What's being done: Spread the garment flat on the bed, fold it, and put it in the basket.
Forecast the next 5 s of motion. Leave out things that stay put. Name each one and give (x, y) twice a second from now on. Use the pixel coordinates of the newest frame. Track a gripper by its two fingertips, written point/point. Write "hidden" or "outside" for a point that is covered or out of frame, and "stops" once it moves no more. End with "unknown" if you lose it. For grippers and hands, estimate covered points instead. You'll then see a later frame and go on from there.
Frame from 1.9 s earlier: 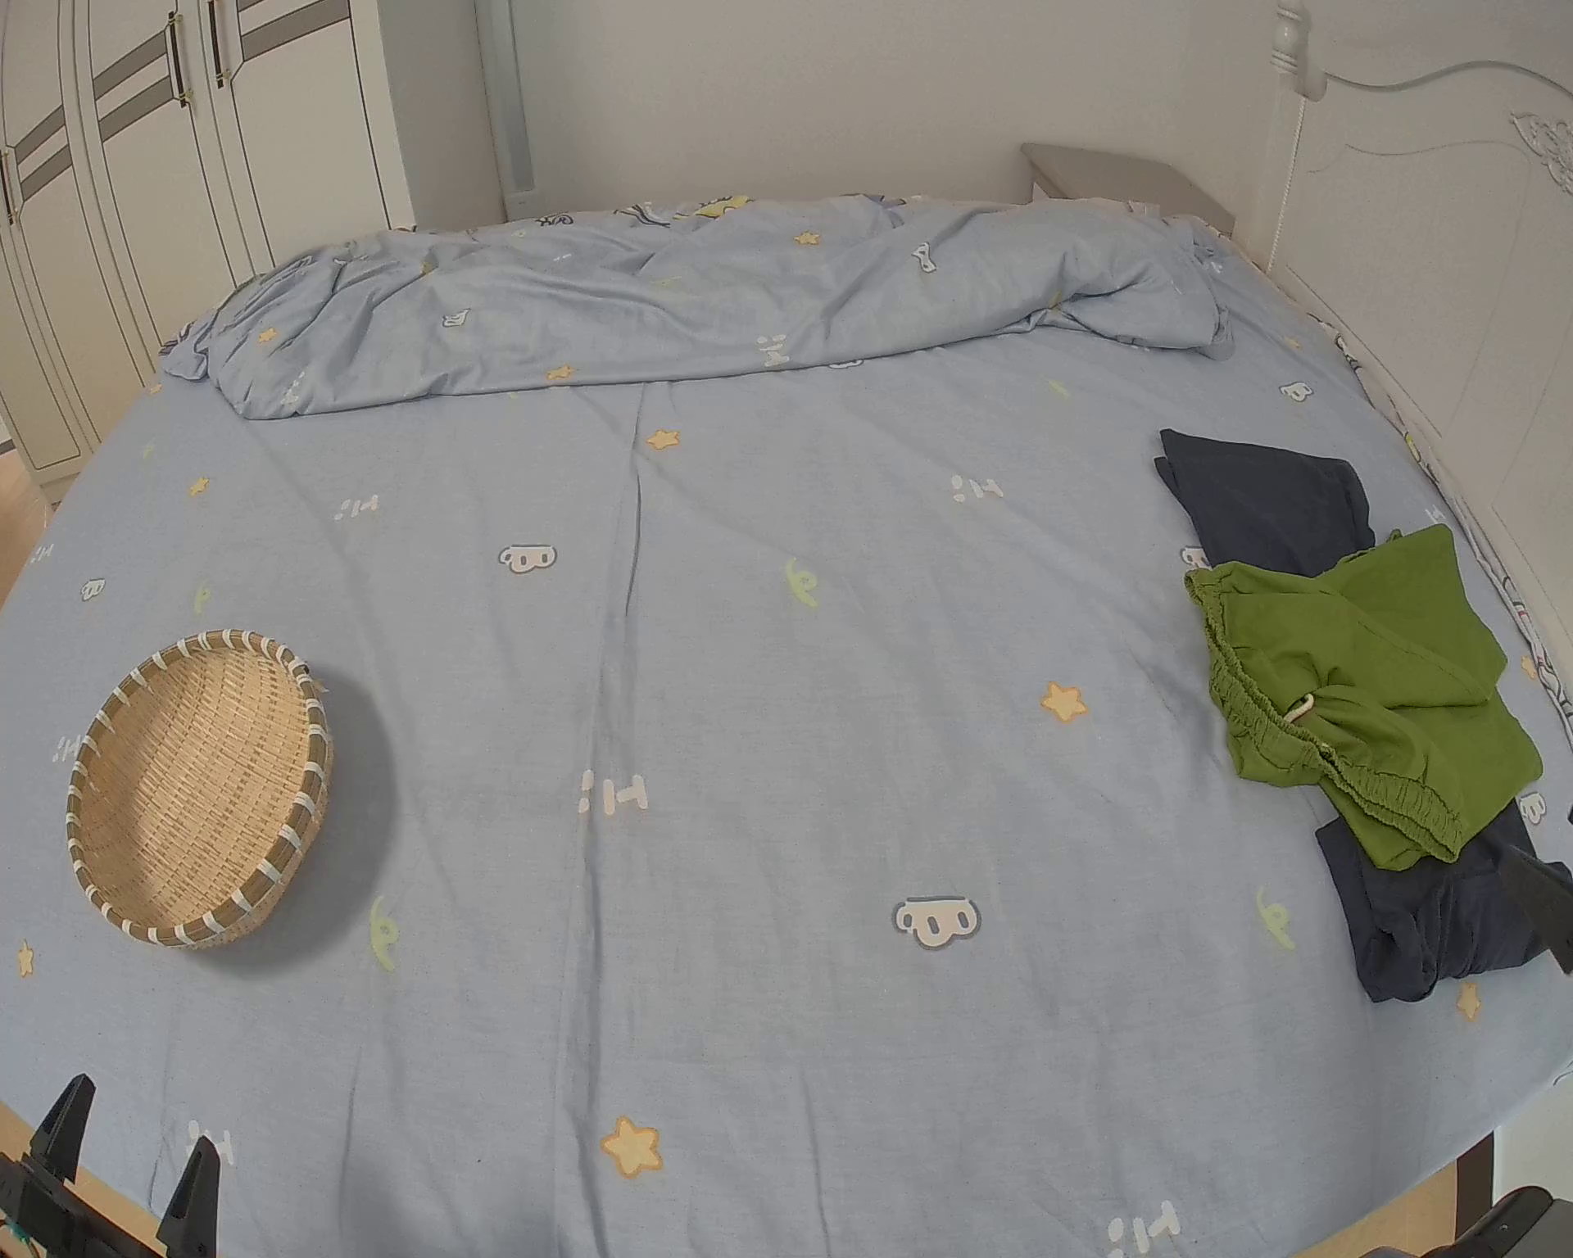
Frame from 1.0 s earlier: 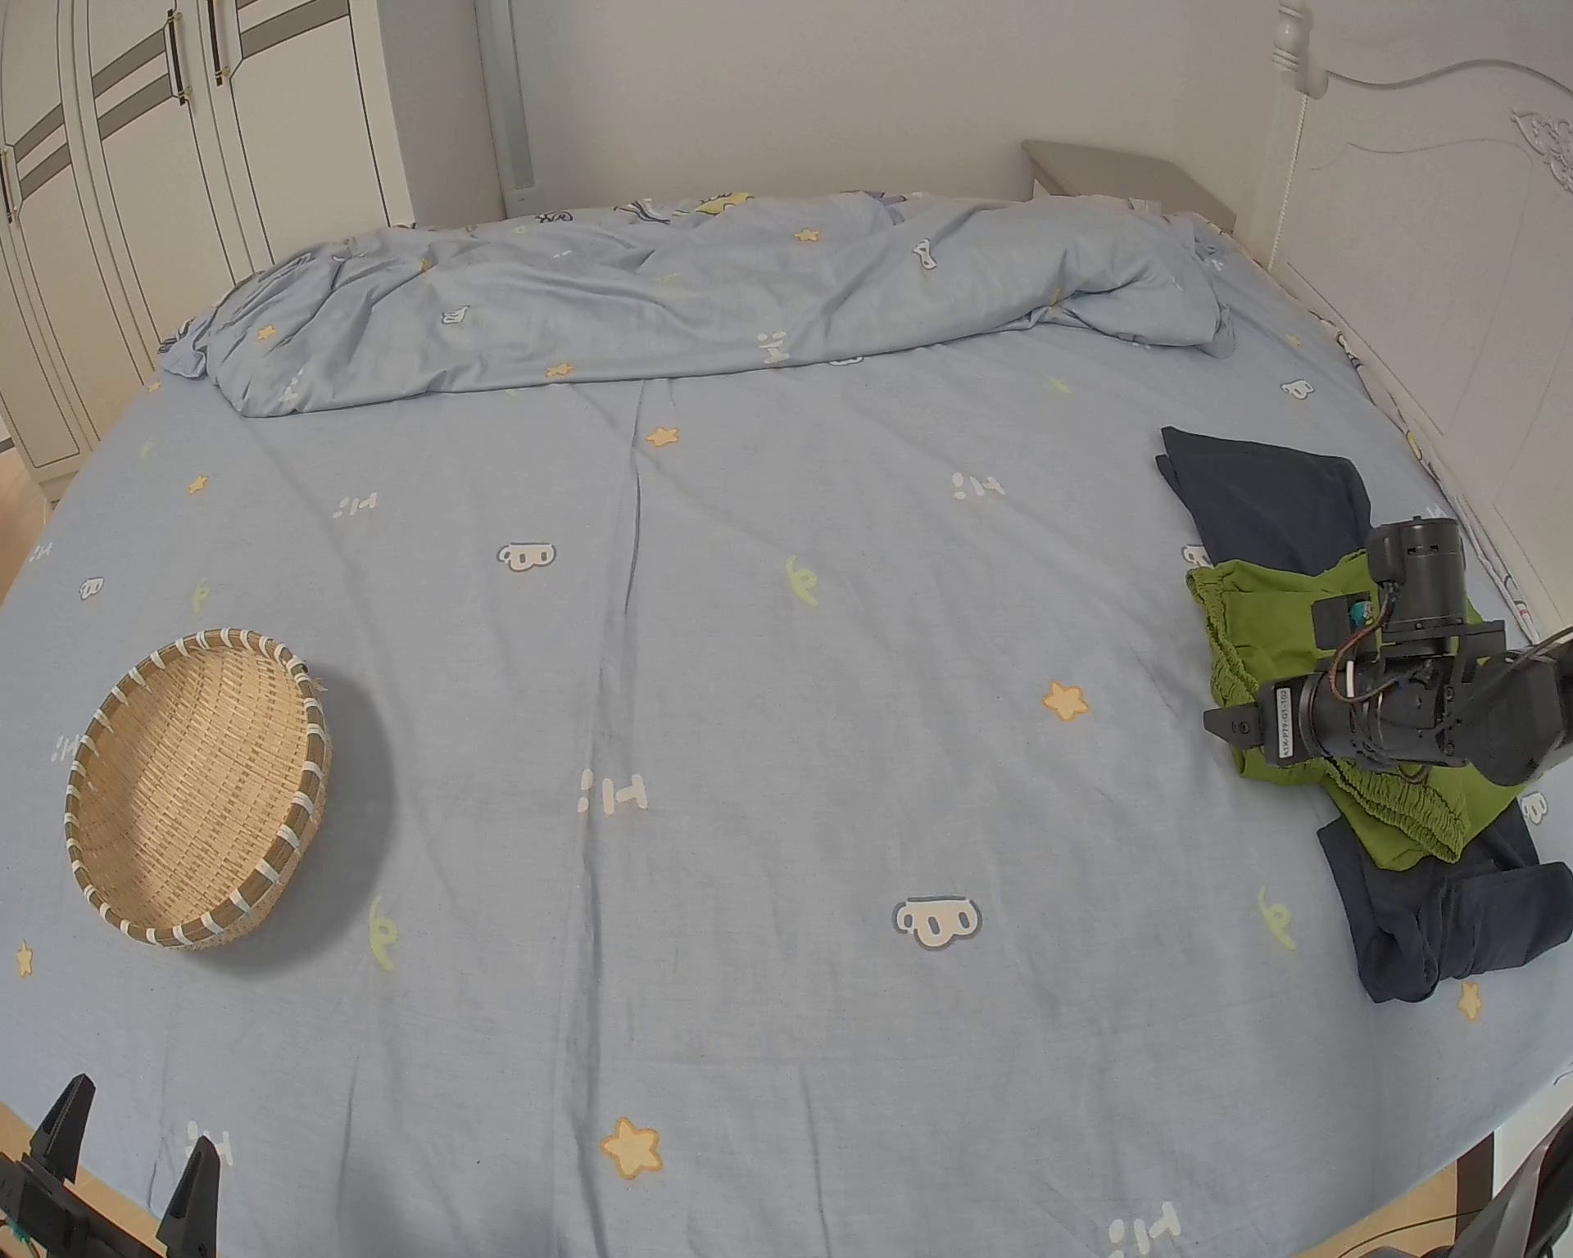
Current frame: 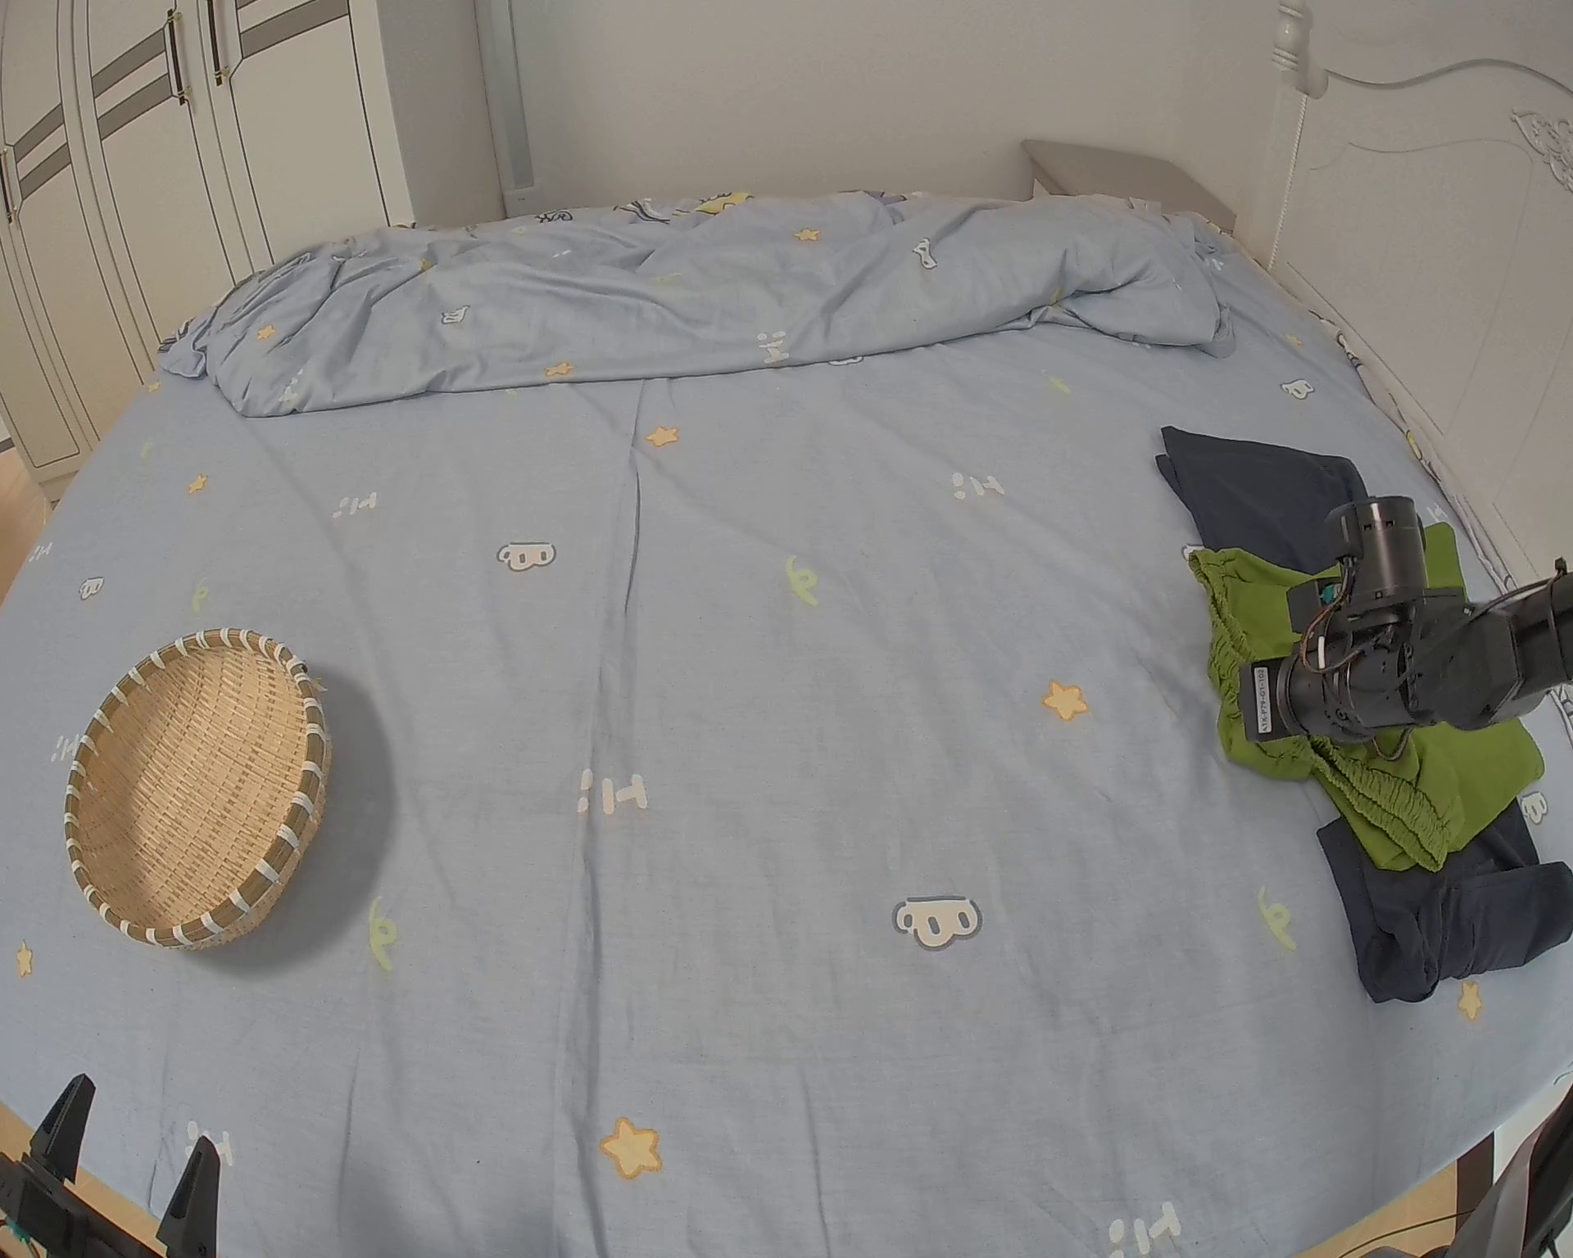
green drawstring shorts: (1367, 685) (1222, 725) (1054, 778) (957, 844) (936, 876) stops
robot's left gripper: (88, 1072)/(202, 1133) (88, 1072)/(202, 1133) (88, 1072)/(202, 1133) (88, 1072)/(202, 1133) (88, 1072)/(202, 1133) (86, 1069)/(203, 1133) (32, 991)/(117, 1072) (236, 944)/(315, 1001) (519, 942)/(602, 965) (635, 977)/(720, 1001) (613, 966)/(701, 992)
robot's right gripper: (1245, 700)/(1256, 698) (1112, 584)/(1126, 586) (774, 563)/(794, 568) (655, 625)/(684, 633) (629, 740)/(800, 747) (890, 725)/(1026, 746) (1039, 738)/(1153, 762) (1083, 737)/(1186, 764) (1113, 769)/(1212, 791) stops

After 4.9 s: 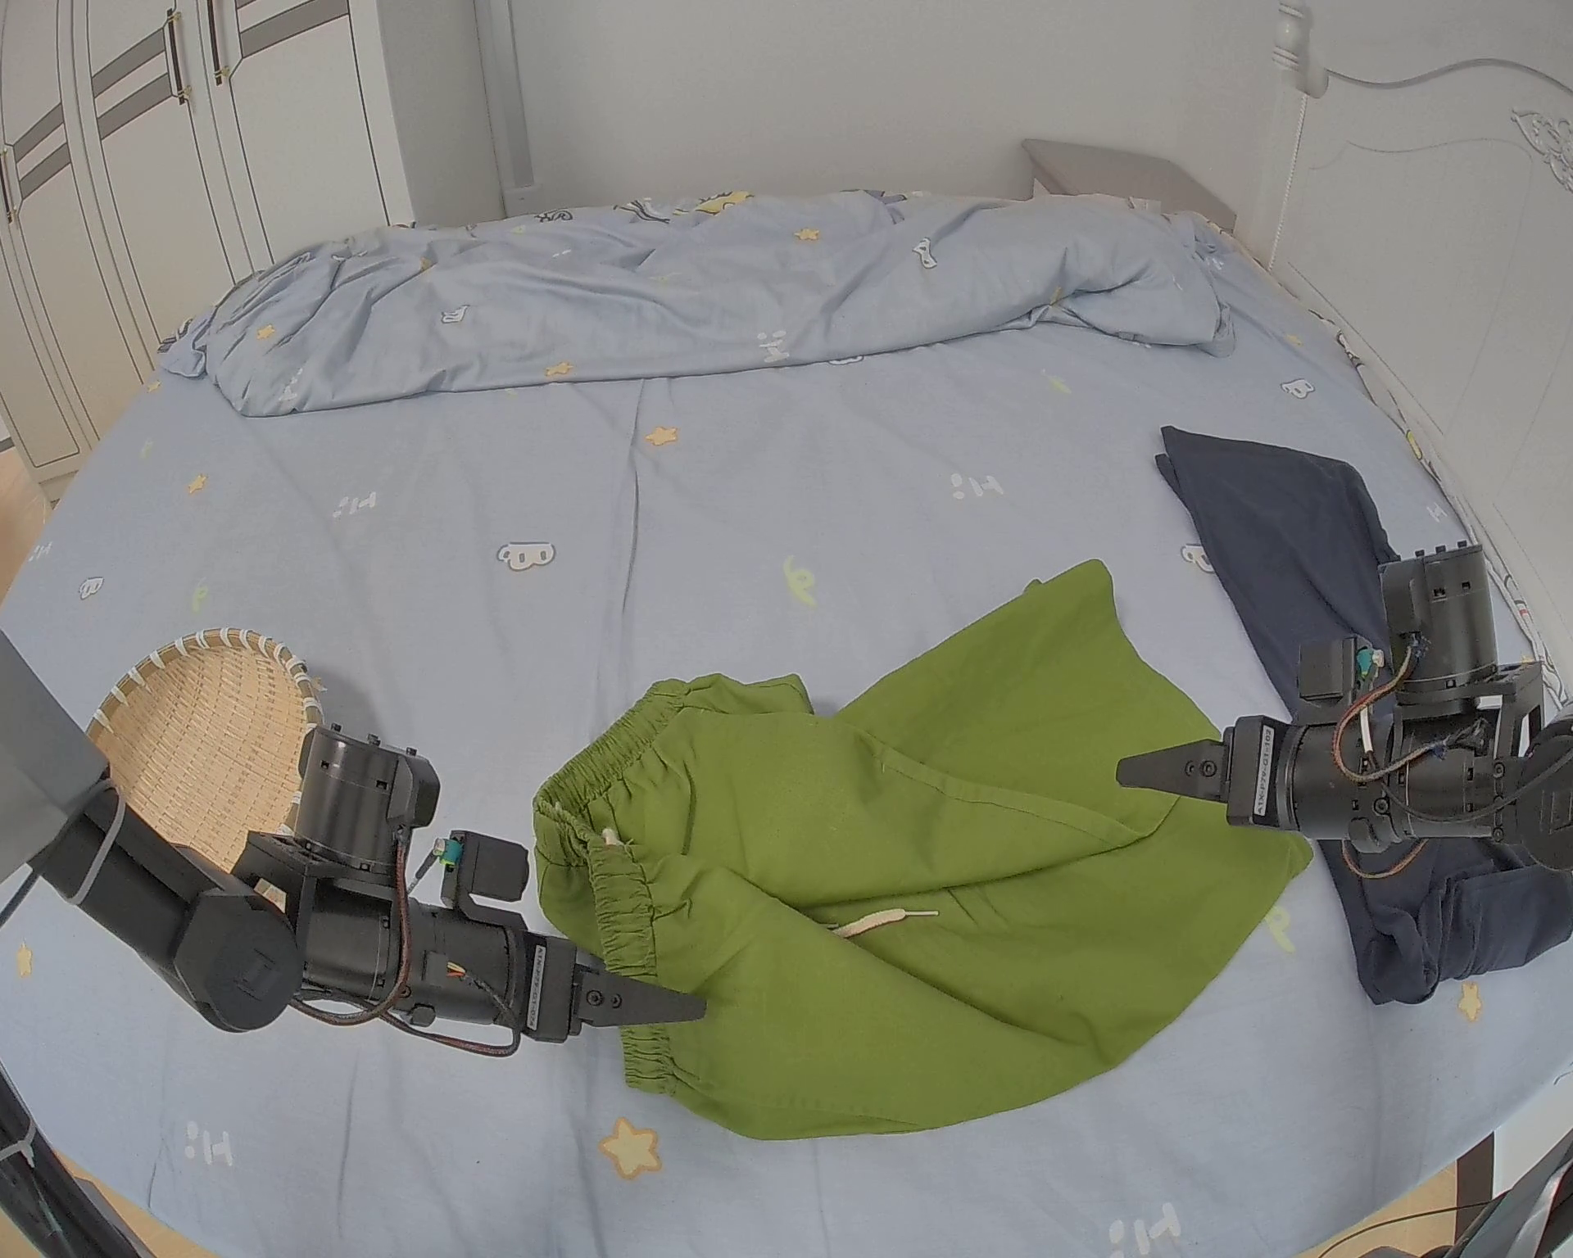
green drawstring shorts: (929, 880) (929, 880) (929, 880) (924, 882) (902, 879) (879, 876) (865, 873) (863, 870) (863, 867) (861, 867) (837, 911)
robot's left gripper: (612, 967)/(700, 993) (648, 981)/(737, 1013) (666, 1026)/(750, 1061) (656, 1039)/(734, 1074) (656, 1064)/(663, 1067) (514, 1066)/(521, 1067) (473, 1046)/(480, 1047) (470, 1035)/(476, 1036) (469, 1033)/(476, 1034) (454, 1023)/(460, 1023) (389, 1073)/(395, 1073)
robot's right gripper: (1124, 772)/(1219, 790) (1123, 774)/(1218, 793) (1123, 775)/(1218, 793) (1122, 775)/(1218, 793) (1122, 780)/(1217, 798) (1166, 784)/(1248, 813) (1203, 839)/(1267, 868) (1195, 849)/(1250, 880) (1200, 870)/(1237, 891) (1243, 876)/(1247, 879) (1259, 930)/(1264, 931)

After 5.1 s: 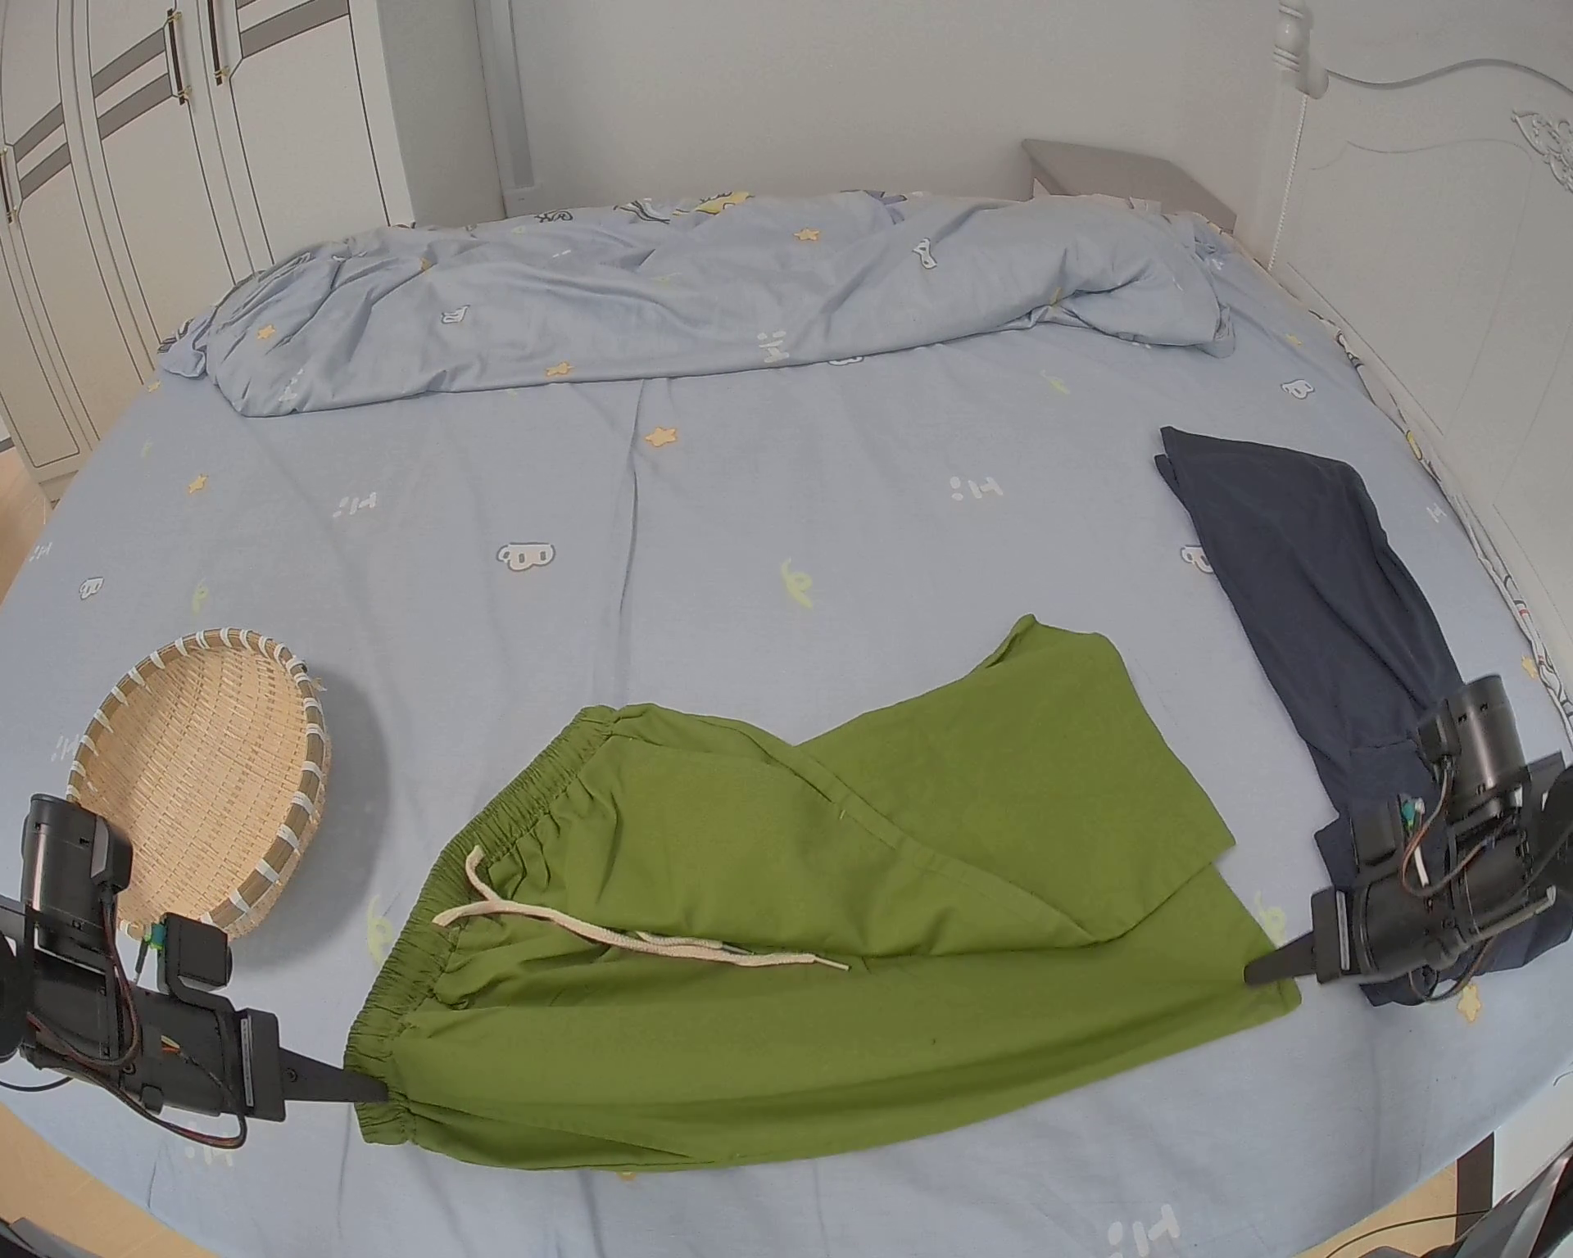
green drawstring shorts: (831, 921) (825, 993) (827, 1015) (828, 1019) (828, 1020) (828, 1020) (828, 1020) (828, 1019) (825, 1011) (806, 983) (801, 973)
robot's left gripper: (372, 1078)/(379, 1078) (361, 1139)/(368, 1140) (383, 1186)/(390, 1188) (372, 1186)/(429, 1196) (305, 1058)/(386, 1062) (357, 784)/(448, 772) (525, 746)/(622, 745) (565, 793)/(659, 798) (584, 782)/(593, 782) (479, 718)/(488, 717) (455, 708)/(464, 708)
robot's right gripper: (1254, 978)/(1259, 978) (1250, 1112)/(1256, 1111) (1250, 1122)/(1256, 1121) (1212, 1137)/(1286, 1113) (1235, 1013)/(1310, 999) (1230, 767)/(1305, 760) (1214, 768)/(1290, 762) (1208, 777)/(1284, 770) (1209, 777)/(1285, 770) (1197, 718)/(1271, 718) (1205, 753)/(1276, 758)

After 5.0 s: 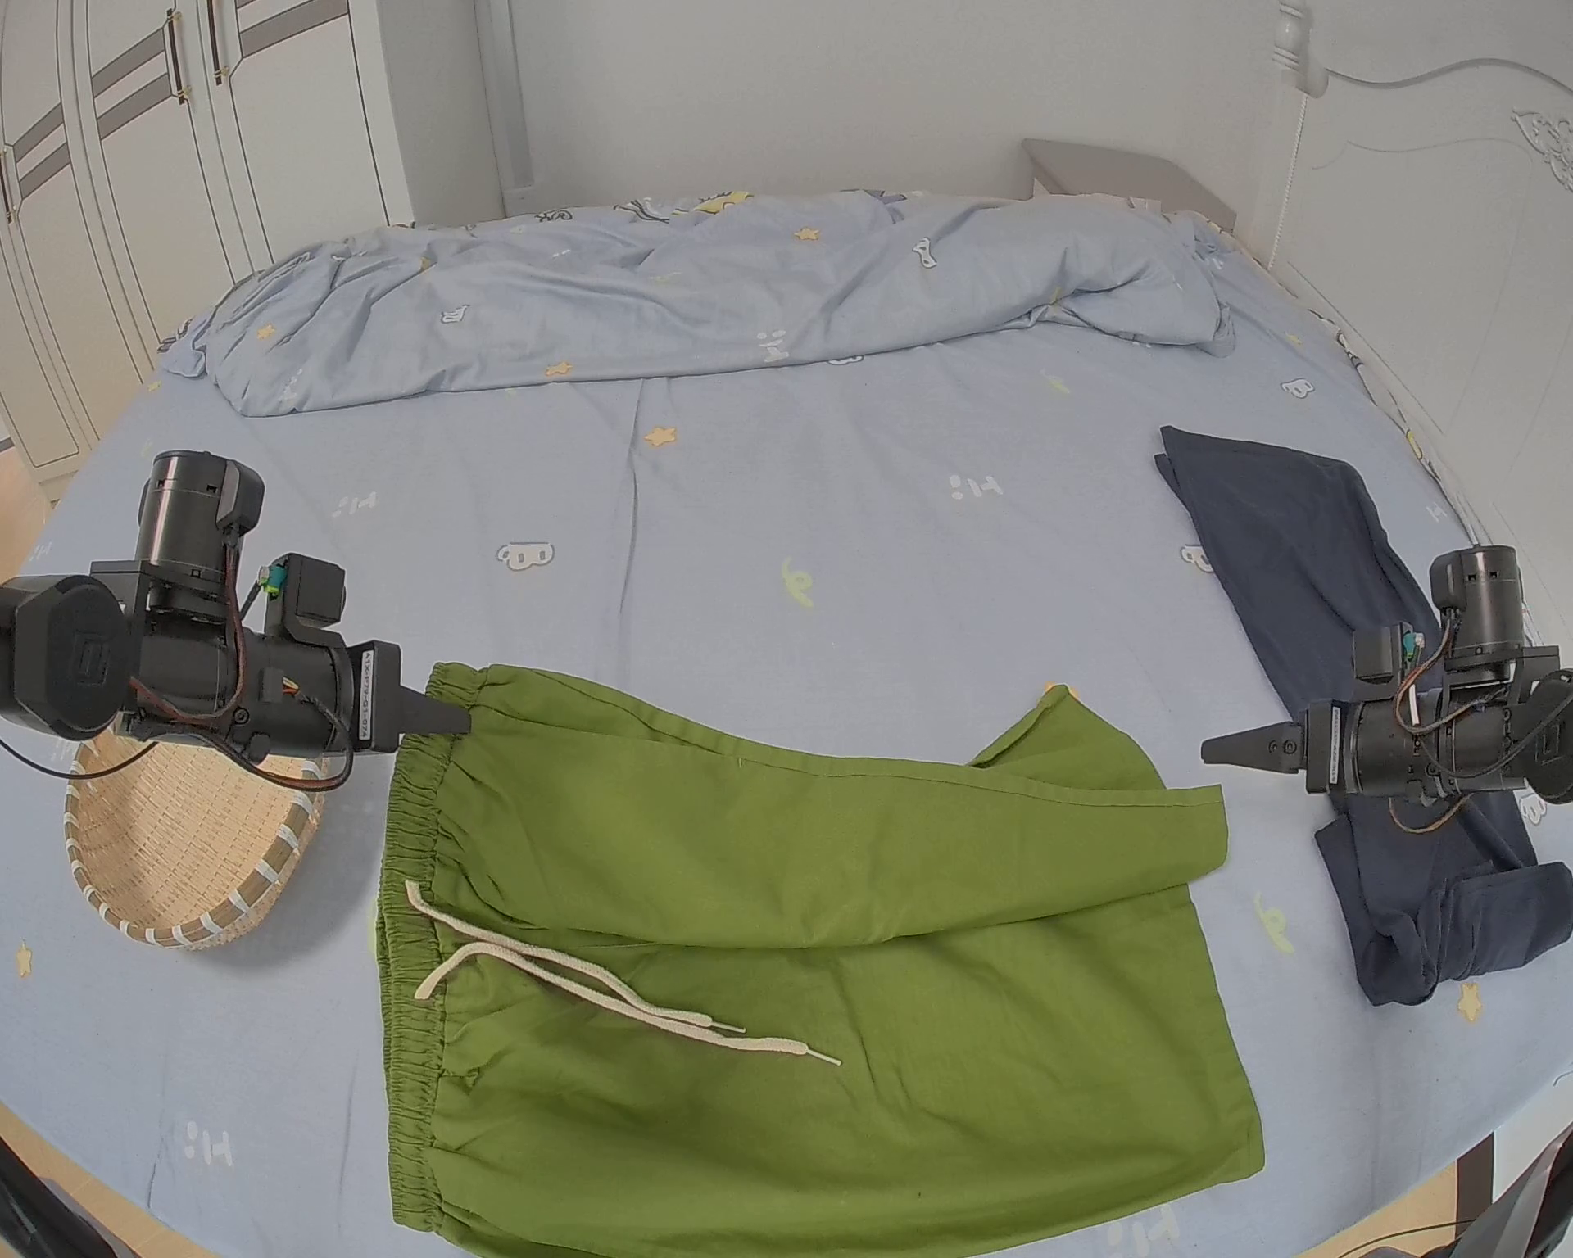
green drawstring shorts: (801, 973) (801, 973) (801, 973) (803, 967) (804, 970) (807, 972) (809, 967) (809, 934) (808, 899) (806, 890) (806, 884)
robot's left gripper: (455, 708)/(464, 708) (457, 707)/(466, 706) (456, 707)/(465, 707) (451, 705)/(460, 704) (451, 705)/(459, 704) (449, 703)/(459, 702) (448, 702)/(457, 701) (430, 667)/(439, 666) (411, 665)/(420, 665) stops
robot's right gripper: (1205, 753)/(1276, 758) (1158, 795)/(1220, 794) (1170, 802)/(1203, 800) (1207, 782)/(1211, 782) (1208, 767)/(1212, 766) (1263, 801)/(1265, 797) (1260, 784)/(1264, 782) (1202, 643)/(1207, 642) (1151, 530)/(1158, 530) (1092, 515)/(1100, 515) (1077, 506)/(1084, 506)

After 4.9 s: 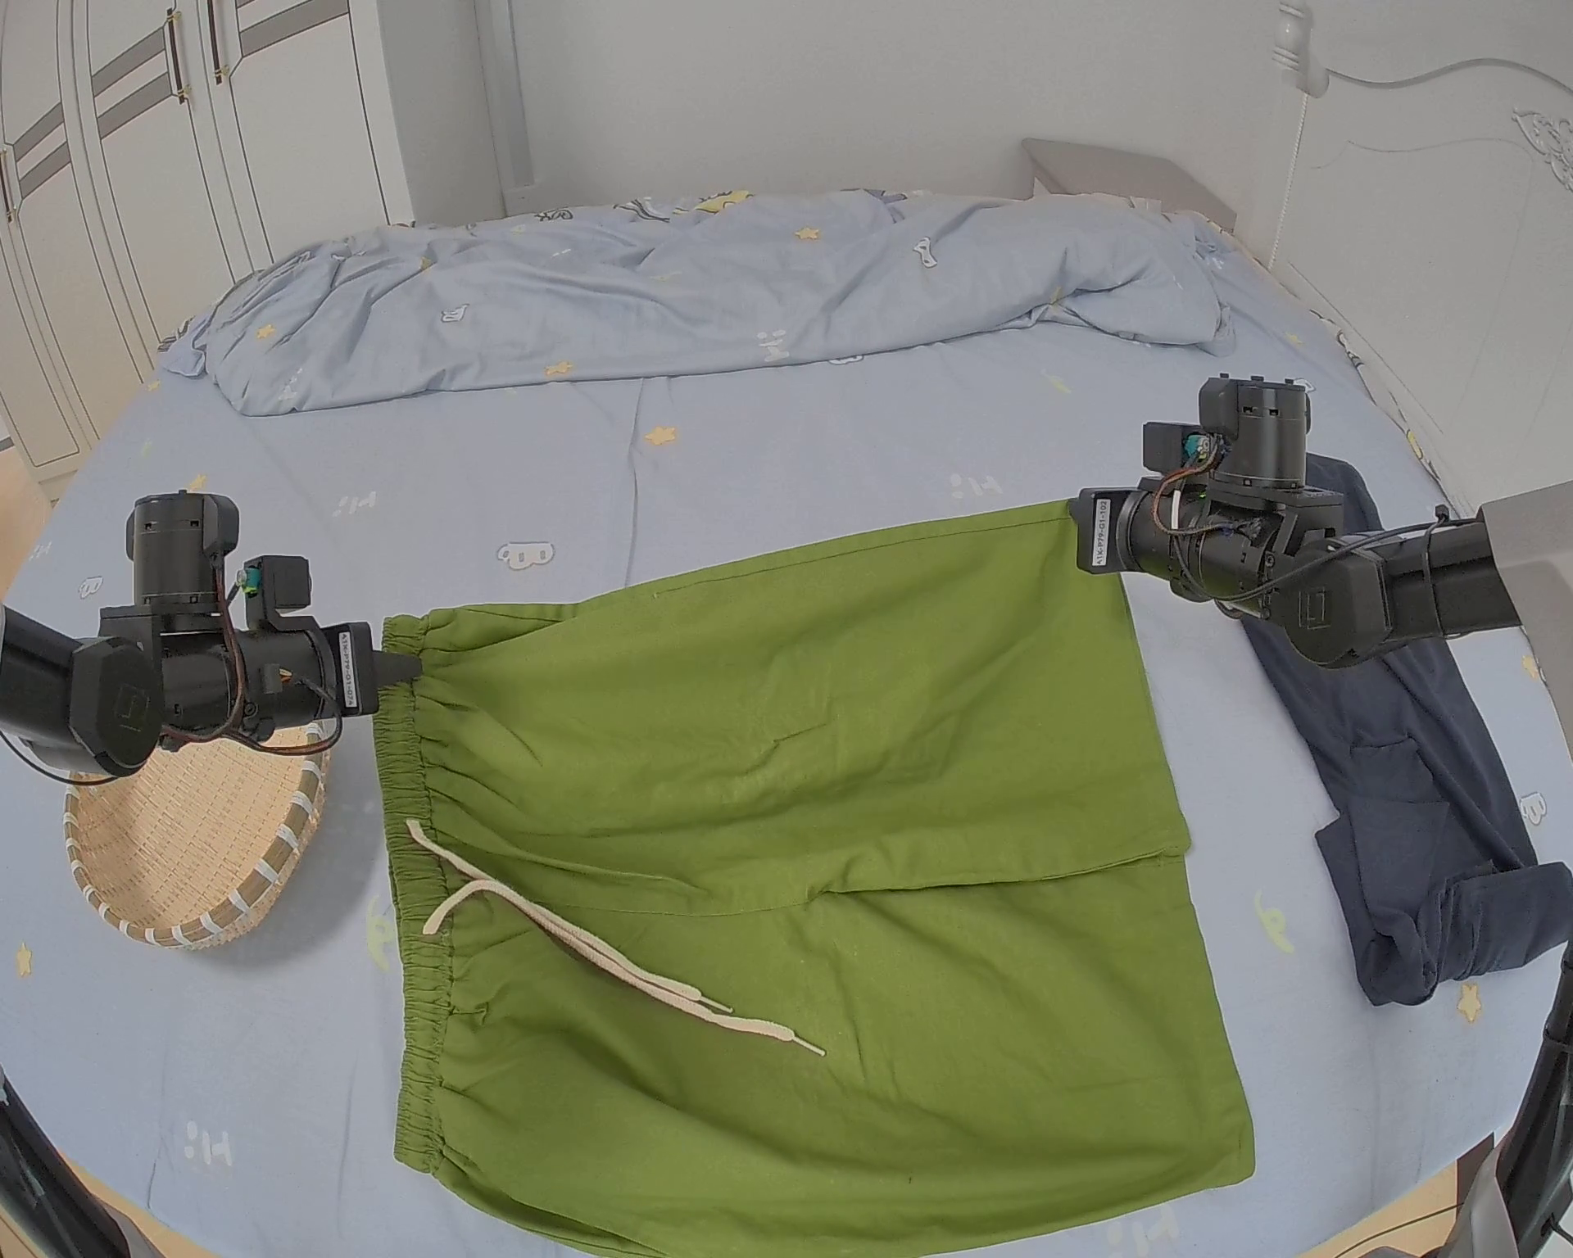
robot's left gripper: (406, 654)/(414, 653) (414, 658)/(422, 658) (418, 662)/(432, 661) (395, 655)/(487, 648) (358, 771)/(452, 761) (366, 1041)/(449, 1035) (379, 1103)/(457, 1090) (418, 1122)/(495, 1111) (432, 1139)/(505, 1131) (443, 1146)/(451, 1145) (387, 1125)/(394, 1126)
robot's right gripper: (1078, 506)/(1086, 506) (1071, 501)/(1078, 500) (1060, 509)/(1074, 509) (1018, 519)/(1121, 515) (1091, 633)/(1190, 641) (1185, 786)/(1269, 806) (1199, 802)/(1280, 815) (1201, 800)/(1282, 812) (1202, 800)/(1282, 812) (1202, 802)/(1283, 813) (1194, 991)/(1272, 986)

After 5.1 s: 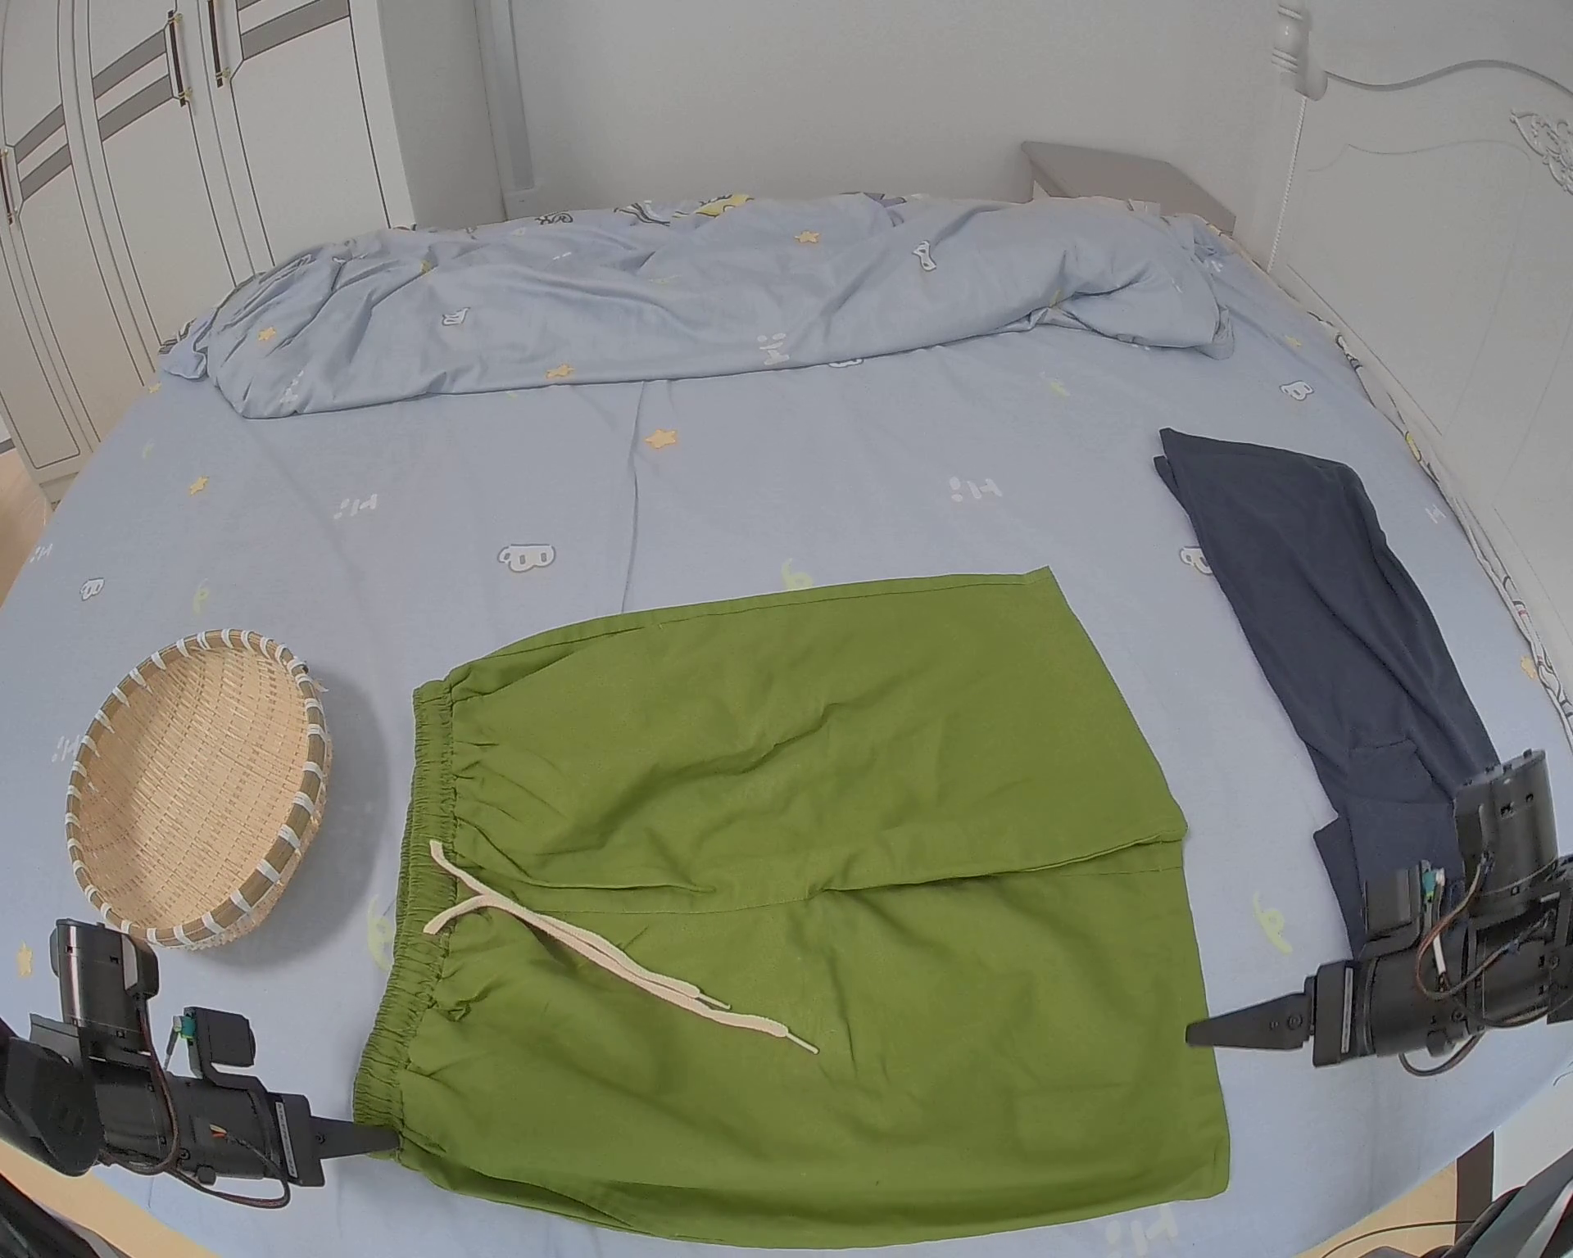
green drawstring shorts: (801, 904) (801, 904) (801, 904) (801, 904) (801, 904) (803, 871) (805, 837) (804, 784) (798, 727) stops
robot's left gripper: (384, 1124)/(391, 1126) (385, 1128)/(392, 1129) (386, 1127)/(393, 1128) (385, 1125)/(392, 1126) (383, 1123)/(390, 1124) (380, 1161)/(388, 1161) (359, 1117)/(366, 1117) (314, 852)/(321, 848) (361, 682)/(367, 676) (381, 706)/(388, 700) (386, 715)/(392, 708)
robot's right gripper: (1193, 1031)/(1271, 1024) (1178, 1162)/(1255, 1143) (1138, 1184)/(1205, 1166) (1144, 1192)/(1207, 1179) (1198, 1175)/(1203, 1175) (1220, 1217)/(1226, 1215) (1256, 1140)/(1261, 1138) (1290, 755)/(1295, 756) (1170, 512)/(1177, 515) (1144, 517)/(1151, 519) (1134, 514)/(1141, 516)

